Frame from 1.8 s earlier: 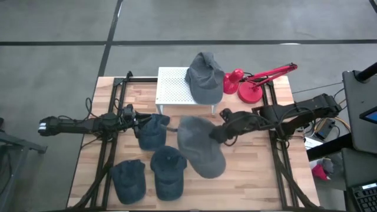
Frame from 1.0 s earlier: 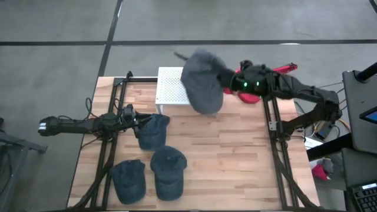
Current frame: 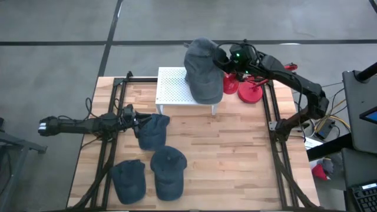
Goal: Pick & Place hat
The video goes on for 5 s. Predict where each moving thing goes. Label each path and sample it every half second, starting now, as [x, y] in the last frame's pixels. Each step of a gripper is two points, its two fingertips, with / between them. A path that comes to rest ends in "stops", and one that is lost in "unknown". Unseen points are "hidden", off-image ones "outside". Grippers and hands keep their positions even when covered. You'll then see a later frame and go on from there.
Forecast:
robot's right gripper: [215, 64]/[215, 64] [220, 70]/[220, 70] [221, 70]/[221, 70] [220, 70]/[220, 70] [219, 70]/[219, 70] [218, 68]/[220, 71] [219, 62]/[222, 64] [222, 50]/[224, 51] [214, 55]/[215, 55] [209, 54]/[210, 54] [209, 57]/[211, 58]

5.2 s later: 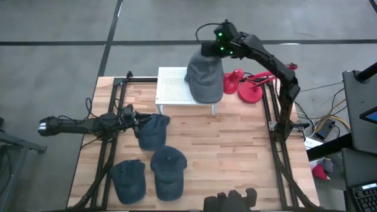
robot's left gripper: [151, 115]/[152, 118] [151, 115]/[152, 118] [151, 115]/[152, 118] [152, 119]/[153, 122] [150, 116]/[150, 119] [152, 116]/[153, 119] [155, 122]/[157, 124] [157, 126]/[160, 127] [157, 127]/[160, 127] [151, 128]/[155, 128] [151, 126]/[155, 126]
robot's right gripper: [210, 52]/[212, 52] [215, 55]/[216, 55] [223, 75]/[224, 74] [220, 97]/[221, 95] [226, 108]/[226, 107] [235, 111]/[235, 110] [242, 112]/[242, 111] [245, 113]/[245, 112] [244, 117]/[244, 116] stops

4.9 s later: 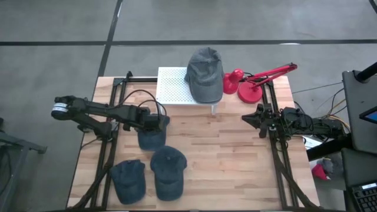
dark blue baseball cap: [153, 131] [153, 131] [153, 131] [152, 132] [152, 132] [150, 131] [143, 128] [143, 119] [148, 105] [154, 89] [162, 79]
robot's left gripper: [151, 127]/[155, 127] [152, 125]/[155, 125] [152, 126]/[156, 126] [151, 127]/[160, 127] [152, 132]/[161, 132] [157, 132]/[158, 132] [148, 131]/[149, 131] [138, 122]/[139, 122] [145, 100]/[146, 100] [156, 88]/[157, 88] [165, 77]/[165, 77]

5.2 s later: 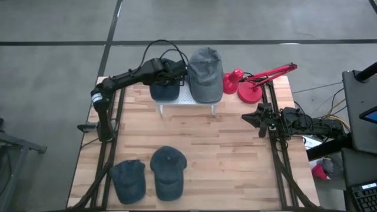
dark blue baseball cap: [166, 80] [170, 81] [172, 83] stops
robot's left gripper: [167, 79]/[168, 79] [172, 79]/[173, 79] [173, 81]/[175, 80] [174, 81]/[178, 81] [172, 80]/[178, 80] [173, 90]/[179, 90] [161, 131]/[168, 133] [138, 167]/[146, 167] [134, 177]/[142, 177] [133, 176]/[140, 175] [136, 179]/[142, 178]

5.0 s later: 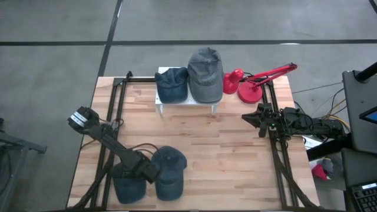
dark blue baseball cap: [129, 181] [129, 181] [127, 178] [137, 159] [150, 137] [160, 108] [164, 79] [169, 70] [170, 72] [170, 75] [170, 78]
robot's left gripper: [136, 179]/[142, 178] [140, 178]/[140, 178] [135, 175]/[135, 175] [147, 154]/[147, 154] [157, 134]/[157, 134] [162, 100]/[162, 100] [168, 75]/[168, 75] [171, 65]/[171, 65] [173, 67]/[173, 67] [174, 69]/[174, 69] [173, 72]/[173, 72]

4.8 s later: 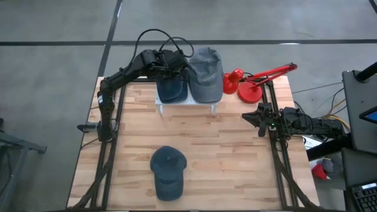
robot's left gripper: [172, 70]/[172, 70] [177, 75]/[177, 75] [180, 72]/[182, 72] [176, 72]/[180, 73] [175, 75]/[178, 76] [181, 106]/[184, 107] [175, 140]/[179, 141] [170, 158]/[173, 159] [161, 176]/[169, 180] [164, 187]/[172, 190] [169, 185]/[177, 186]

